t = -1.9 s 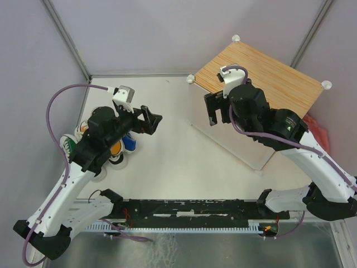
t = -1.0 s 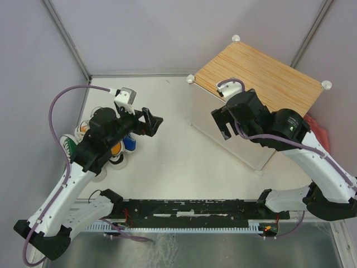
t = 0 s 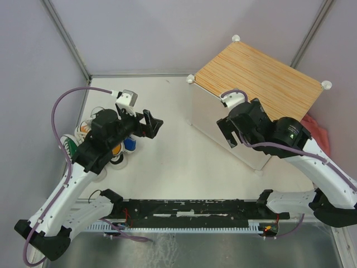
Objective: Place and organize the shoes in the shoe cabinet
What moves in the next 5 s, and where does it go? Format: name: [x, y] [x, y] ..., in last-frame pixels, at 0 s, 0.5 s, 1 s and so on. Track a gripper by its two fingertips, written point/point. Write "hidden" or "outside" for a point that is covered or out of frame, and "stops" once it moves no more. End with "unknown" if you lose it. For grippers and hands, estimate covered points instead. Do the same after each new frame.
white cabinet door: [230, 128] [230, 128] [228, 131] [215, 139] [182, 143] [164, 137] [155, 133] [153, 132] [154, 132] [154, 132] [152, 130]
green sneaker: [99, 130] [99, 130] [99, 130] [99, 130] [99, 130] [99, 130] [99, 130] [99, 130] [99, 130] [110, 113] [128, 83]
robot's left gripper: [145, 115]/[162, 121] [145, 117]/[163, 123] [144, 117]/[161, 123] [142, 119]/[160, 125] [127, 117]/[147, 118] [112, 121]/[133, 118] [87, 123]/[107, 113] [90, 140]/[106, 130] [98, 137]/[98, 137] [90, 116]/[90, 115] [96, 81]/[96, 81]
robot's right gripper: [232, 133]/[253, 120] [235, 131]/[257, 118] [229, 138]/[250, 125] [209, 151]/[225, 136] [174, 161]/[181, 144] [189, 148]/[204, 132] [188, 153]/[202, 138] [187, 155]/[201, 139] [191, 154]/[205, 139] [192, 153]/[207, 138] [201, 124]/[220, 110]

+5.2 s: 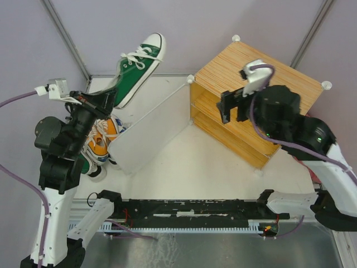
green sneaker: [136, 71] [162, 103] [170, 126] [169, 119] [166, 101] [169, 90] [178, 88] [193, 106] [184, 129] [171, 153] [172, 158]
robot's left gripper: [115, 87]/[115, 87] [135, 113]/[135, 113] [148, 134]/[149, 134] [148, 129]/[148, 129] [143, 105]/[144, 105] [142, 72]/[142, 72] [161, 90]/[162, 90] [175, 114]/[176, 114] [173, 137]/[174, 137] [162, 151]/[163, 151] [156, 147]/[174, 153]
robot's right gripper: [219, 102]/[244, 92] [241, 89]/[270, 83] [238, 91]/[267, 85] [236, 92]/[264, 85] [235, 90]/[264, 84] [236, 84]/[265, 78] [243, 84]/[273, 78] [239, 88]/[268, 82] [238, 95]/[267, 88] [233, 99]/[260, 92] [220, 115]/[243, 105]

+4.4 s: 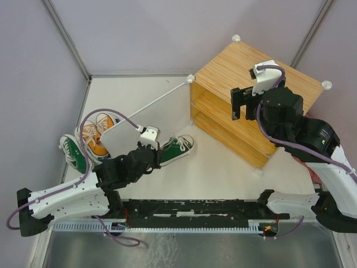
green sneaker: [171, 153] [172, 158] [172, 162] stops
robot's left gripper: [162, 150]/[163, 150] [155, 148]/[174, 153] [145, 115]/[168, 121] [110, 90]/[136, 89] [83, 98]/[106, 90] [73, 121]/[92, 109] [83, 140]/[98, 128] [91, 140]/[105, 130] [80, 132]/[94, 120] [83, 133]/[97, 122] [92, 143]/[104, 134]
robot's right gripper: [233, 99]/[261, 92] [222, 112]/[246, 102] [205, 139]/[224, 127] [187, 163]/[203, 150] [179, 174]/[194, 162] [176, 170]/[190, 160] [178, 171]/[193, 159] [181, 172]/[197, 159] stops

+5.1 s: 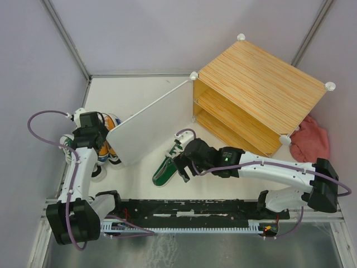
white cabinet door: [152, 124] [151, 123] [151, 122] [151, 123] [152, 123] [153, 124] [158, 128] [159, 128] [160, 129] [157, 128] [156, 127]
orange sneaker: [110, 136] [110, 136] [109, 135] [101, 132] [97, 118] [112, 94] [131, 83] [135, 81] [139, 84] [152, 123] [161, 151]
orange sneaker: [93, 141] [93, 141] [93, 141] [93, 141] [97, 139] [114, 132] [142, 126] hidden hidden hidden hidden
robot's left gripper: [93, 143]/[104, 134] [94, 140]/[108, 129] [99, 138]/[107, 132] [99, 133]/[99, 133] [79, 107]/[79, 107] [84, 69]/[84, 69] [127, 71]/[127, 70] [133, 69]/[133, 69] [134, 65]/[134, 65] [128, 59]/[129, 68] [126, 59]/[134, 64]
robot's right gripper: [180, 173]/[195, 160] [181, 172]/[196, 159] [181, 172]/[196, 159] [182, 172]/[197, 159] [187, 162]/[204, 147] [205, 142]/[225, 128] [216, 132]/[239, 119] [217, 133]/[239, 121] [201, 135]/[221, 123] [196, 129]/[216, 118] [195, 130]/[214, 119]

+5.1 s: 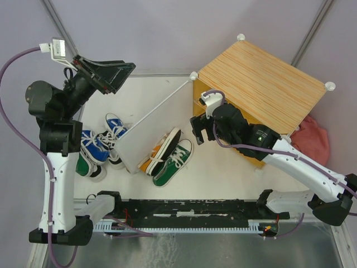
orange sneaker: hidden hidden hidden hidden hidden hidden hidden hidden hidden [119, 112] [106, 83]
robot's left gripper: [124, 61]/[134, 63] [129, 114]/[142, 109] [136, 141]/[149, 136] [145, 144]/[145, 144] [129, 112]/[129, 112] [118, 141]/[134, 136] [124, 163]/[134, 154] [126, 168]/[130, 161] [124, 161]/[124, 161] [93, 125]/[93, 125] [78, 92]/[78, 92]
robot's right gripper: [194, 130]/[213, 120] [195, 136]/[213, 125] [193, 138]/[211, 126] [194, 138]/[211, 126] [196, 138]/[214, 128] [195, 139]/[212, 128] [193, 142]/[211, 130] [195, 143]/[212, 132] [194, 142]/[211, 132] [192, 143]/[209, 132] [195, 121]/[214, 108]

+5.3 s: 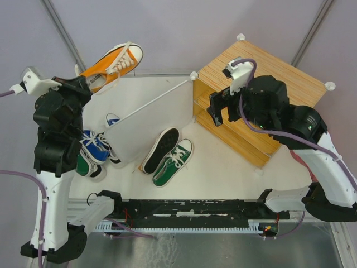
orange sneaker: [110, 68] [164, 77] [187, 118] [201, 150] [201, 174] [200, 177] [200, 177] [199, 179] [199, 176] [200, 167] [200, 167]
robot's left gripper: [83, 76]/[83, 76] [126, 74]/[126, 74] [157, 96]/[157, 96] [186, 124]/[186, 124] [177, 141]/[194, 146] [183, 149]/[194, 160] [177, 157]/[186, 164] [180, 163]/[180, 163] [174, 160]/[174, 160] [171, 155]/[188, 159] [179, 152]/[188, 169]
robot's right gripper: [209, 108]/[231, 95] [224, 104]/[249, 92] [235, 95]/[262, 85] [239, 102]/[267, 92] [236, 115]/[261, 104] [235, 120]/[259, 110] [236, 123]/[260, 113] [238, 127]/[261, 117] [238, 129]/[261, 119] [239, 130]/[263, 120] [240, 131]/[264, 121]

